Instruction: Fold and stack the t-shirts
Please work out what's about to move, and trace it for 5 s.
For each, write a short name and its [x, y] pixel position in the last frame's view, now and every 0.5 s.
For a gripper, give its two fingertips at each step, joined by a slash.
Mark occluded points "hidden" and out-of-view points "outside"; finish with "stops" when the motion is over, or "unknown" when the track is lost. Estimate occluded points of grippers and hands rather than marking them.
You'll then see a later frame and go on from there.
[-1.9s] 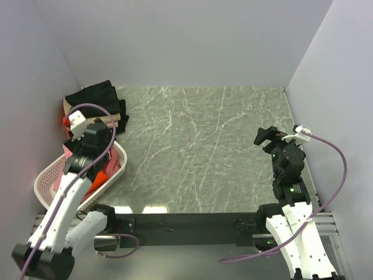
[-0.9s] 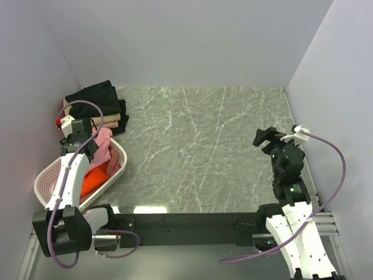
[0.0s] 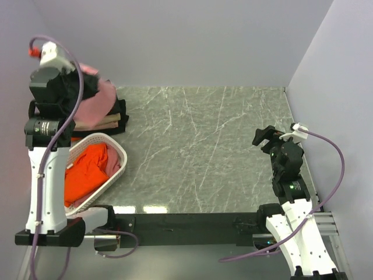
pink t-shirt: [93, 100] [199, 146] [219, 171] [219, 172] [218, 170] [217, 159] [215, 148] [222, 105] [215, 123] [223, 135] [226, 137]
robot's left gripper: [97, 78]/[97, 78] [164, 86]/[174, 86] [183, 143]/[200, 145] [182, 155]/[200, 156] [172, 158]/[191, 159] [169, 154]/[187, 154] [165, 151]/[183, 151] [166, 144]/[184, 145] [175, 142]/[193, 143] [190, 151]/[208, 154] [193, 152]/[200, 153]
robot's right gripper: [257, 129]/[275, 136] [258, 129]/[276, 136] [249, 132]/[265, 138] [226, 142]/[241, 146] [222, 144]/[236, 147] [223, 151]/[228, 152] [222, 114]/[222, 114] [221, 53]/[221, 53] [226, 83]/[226, 83] [250, 105]/[250, 105] [248, 108]/[248, 108]

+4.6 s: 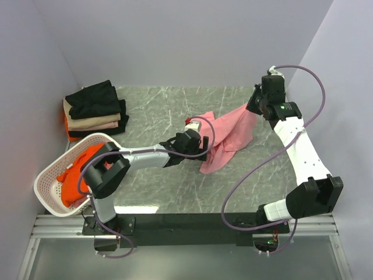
pink t-shirt: [227, 136] [226, 137] [224, 136] [214, 135] [214, 140] [214, 145] stops
robot's left gripper: [189, 150]/[207, 153] [196, 151]/[196, 151] [187, 134]/[187, 134] [168, 115]/[171, 115] [159, 122]/[177, 123] [170, 163]/[184, 166] [171, 165]/[180, 168] [172, 163]/[181, 166] [172, 161]/[182, 163] [173, 162]/[180, 164] [176, 164]/[176, 164]
robot's right gripper: [249, 105]/[249, 105] [248, 108]/[248, 108] [259, 110]/[259, 110] [265, 100]/[265, 100] [245, 113]/[257, 117] [243, 129]/[255, 133] [243, 130]/[255, 134] stops

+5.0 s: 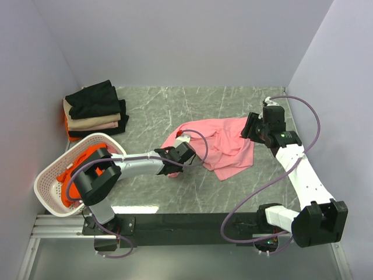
pink t-shirt: [214, 145] [213, 145] [209, 145] [202, 144] [201, 144] [201, 145] [201, 145] [201, 145] [202, 144] [208, 137] [213, 130]
robot's left gripper: [176, 164]/[176, 164] [169, 153]/[169, 153] [149, 143]/[149, 143] [133, 128]/[133, 128] [134, 129]/[134, 129] [136, 130]/[136, 130] [136, 130]/[136, 130] [136, 130]/[136, 130] [136, 130]/[136, 130] [133, 121]/[133, 121] [132, 99]/[132, 99]
robot's right gripper: [242, 132]/[254, 135] [240, 139]/[251, 142] [232, 148]/[242, 151] [234, 154]/[244, 156] [223, 141]/[233, 142] [216, 146]/[226, 147] [230, 150]/[240, 152] [228, 148]/[235, 150] [234, 142]/[234, 142] [247, 120]/[247, 120] [272, 90]/[272, 90]

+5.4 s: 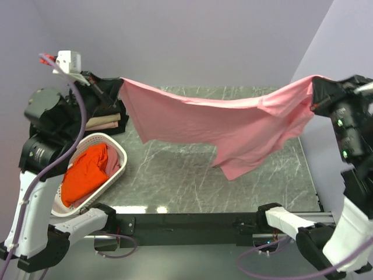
pink t-shirt: [218, 124] [217, 142] [199, 86] [208, 107] [213, 123] [214, 126] stops
robot's left gripper: [120, 81]/[120, 81] [151, 82]/[151, 82] [142, 42]/[142, 42] [143, 95]/[143, 95] [142, 138]/[160, 137] [170, 136]/[185, 135] [174, 142]/[189, 142] [158, 146]/[172, 143] [146, 143]/[160, 138] [155, 134]/[170, 131] [174, 138]/[189, 137]
robot's right gripper: [312, 74]/[312, 74] [269, 66]/[269, 66] [264, 38]/[264, 38] [266, 91]/[266, 91] [246, 141]/[259, 144] [235, 141]/[247, 144] [237, 146]/[248, 151] [242, 146]/[252, 151] [248, 146]/[258, 151] [251, 138]/[260, 142] [258, 121]/[266, 124]

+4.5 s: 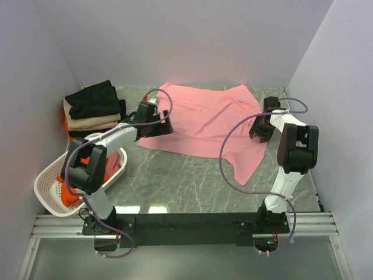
robot's left gripper: [158, 133]/[173, 130] [174, 138]/[189, 137] [170, 142]/[185, 142] [168, 141]/[184, 140] [167, 141]/[182, 140] [166, 141]/[182, 141] [166, 141]/[182, 141] stops
robot's right gripper: [251, 137]/[261, 141] [257, 120]/[266, 123] [238, 155]/[248, 157] [238, 164]/[248, 166] [239, 168]/[239, 168] [253, 156]/[258, 157] [240, 156]/[247, 158] [235, 162]/[243, 163] [236, 162]/[243, 163] [240, 163]/[240, 163] [232, 167]/[232, 167]

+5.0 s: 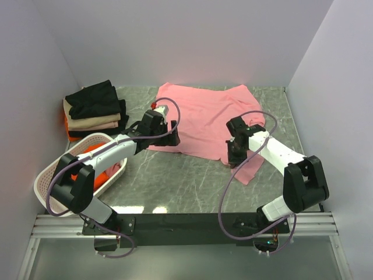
pink t-shirt: [211, 127] [212, 128] [212, 128] [213, 129] [212, 127] [213, 129] [213, 131] [211, 133] [209, 136] [207, 139] [207, 139]
robot's left gripper: [163, 141]/[179, 141] [163, 141]/[180, 141] [163, 142]/[179, 142] [163, 142]/[179, 142] [162, 142]/[178, 143] [163, 148]/[179, 148] [160, 153]/[175, 152] [155, 159]/[171, 157] [167, 143]/[183, 142] [163, 149]/[178, 147] [148, 142]/[166, 137]
robot's right gripper: [232, 167]/[232, 167] [230, 172]/[239, 172] [235, 165]/[243, 167] [242, 162]/[249, 164] [248, 152]/[255, 154] [246, 162]/[253, 164] [244, 143]/[253, 145] [225, 138]/[232, 139] [218, 149]/[225, 149] [215, 160]/[222, 160] [214, 154]/[222, 154]

